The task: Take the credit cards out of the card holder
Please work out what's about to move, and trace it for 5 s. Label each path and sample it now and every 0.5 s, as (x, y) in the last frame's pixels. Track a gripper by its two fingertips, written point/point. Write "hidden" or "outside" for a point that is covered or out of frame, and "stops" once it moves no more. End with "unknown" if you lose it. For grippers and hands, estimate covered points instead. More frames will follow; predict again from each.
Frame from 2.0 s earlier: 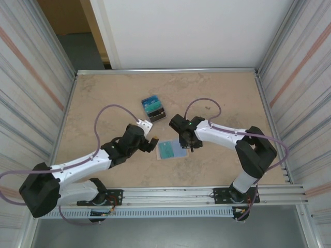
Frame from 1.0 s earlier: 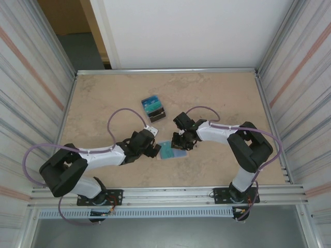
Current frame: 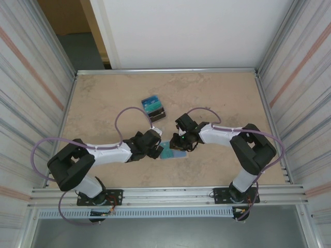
teal credit card: (165, 150) (165, 150) (165, 150) (165, 150) (164, 149) (165, 149) (166, 148) (169, 147) (172, 147) stops
robot's left gripper: (144, 136)/(158, 146) (143, 137)/(158, 147) (143, 137)/(158, 147) (143, 137)/(158, 147) (142, 137)/(157, 147) (142, 137)/(157, 147) (142, 137)/(157, 147) (143, 136)/(157, 146) (143, 134)/(158, 145) (151, 129)/(165, 140) (151, 131)/(164, 143)
robot's right gripper: (171, 147)/(174, 148) (170, 147)/(172, 147) (169, 148)/(171, 149) (169, 149)/(170, 150) (168, 148)/(169, 148) (168, 147)/(169, 147) (172, 145)/(172, 145) (176, 145)/(176, 145) (179, 146)/(179, 146) (180, 146)/(180, 146) (177, 143)/(181, 145)

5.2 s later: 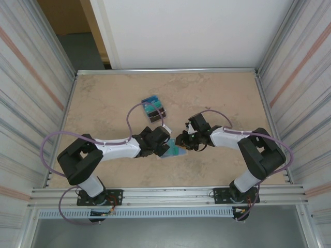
teal credit card: (173, 147) (172, 147) (172, 147) (171, 147) (170, 147) (170, 146) (172, 146) (177, 146) (179, 141) (172, 134) (167, 134)
robot's left gripper: (151, 132)/(164, 144) (150, 133)/(164, 145) (150, 133)/(163, 145) (150, 133)/(163, 145) (150, 133)/(163, 145) (150, 133)/(163, 145) (149, 133)/(163, 145) (149, 133)/(163, 145) (147, 125)/(161, 137) (150, 116)/(160, 128) (165, 125)/(166, 135)
robot's right gripper: (176, 143)/(179, 145) (175, 144)/(178, 146) (175, 144)/(178, 146) (175, 145)/(179, 147) (173, 145)/(175, 146) (173, 144)/(175, 145) (174, 143)/(174, 143) (181, 143)/(181, 143) (184, 139)/(185, 139) (176, 131)/(176, 131) (169, 131)/(169, 131)

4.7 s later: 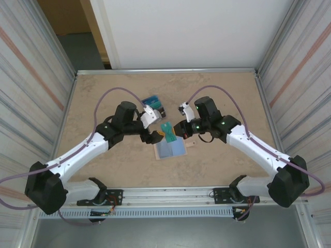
teal credit card: (169, 132) (167, 136) (165, 133) (158, 127) (159, 121) (161, 124) (164, 129) (165, 132) (162, 126) (158, 114) (154, 105)
robot's left gripper: (158, 120)/(164, 133) (166, 130)/(166, 134) (165, 132)/(165, 133) (155, 125)/(155, 125) (155, 119)/(155, 120) (153, 119)/(157, 125) (151, 110)/(156, 119) (161, 126)/(163, 134) (163, 132)/(163, 133) (156, 111)/(156, 112) (153, 105)/(153, 106)
robot's right gripper: (172, 130)/(172, 130) (169, 133)/(169, 133) (169, 131)/(174, 128) (173, 128)/(182, 122) (162, 126)/(166, 122) (161, 124)/(161, 124) (165, 130)/(165, 130) (165, 134)/(165, 134) (165, 135)/(166, 133) (172, 128)/(183, 116) (184, 115)/(201, 111)

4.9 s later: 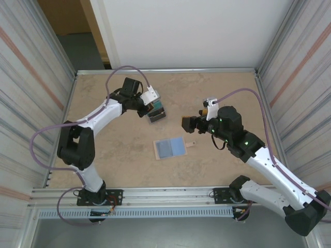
robot's left gripper: (153, 106)/(153, 106) (152, 103)/(152, 103) (154, 103)/(154, 103) (153, 102)/(154, 105) (143, 94)/(152, 104) (120, 105)/(137, 111) (108, 113)/(127, 113) (109, 115)/(128, 115) (111, 116)/(129, 116) stops
robot's right gripper: (183, 116)/(199, 111) (187, 113)/(205, 111) (189, 114)/(206, 112) (186, 116)/(203, 115) (175, 125)/(193, 123) (169, 139)/(183, 136) (160, 145)/(169, 142) (159, 149)/(167, 146) (158, 152)/(166, 148) (159, 152)/(165, 149) (163, 149)/(167, 148)

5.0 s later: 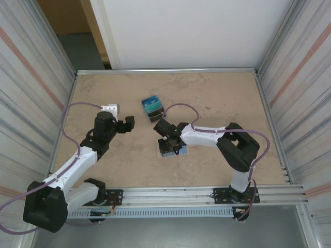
robot's left gripper: (112, 116)/(130, 116) (113, 114)/(131, 114) (118, 111)/(137, 114) (124, 111)/(143, 117) (133, 117)/(150, 127) (138, 128)/(154, 138) (140, 133)/(156, 143) (142, 137)/(157, 146) (140, 139)/(155, 148) stops
robot's right gripper: (163, 149)/(167, 148) (165, 148)/(165, 148) (166, 146)/(166, 146) (173, 145)/(174, 145) (180, 143)/(184, 144) (183, 140)/(185, 141) (168, 145)/(171, 145) (167, 148)/(170, 148) stops

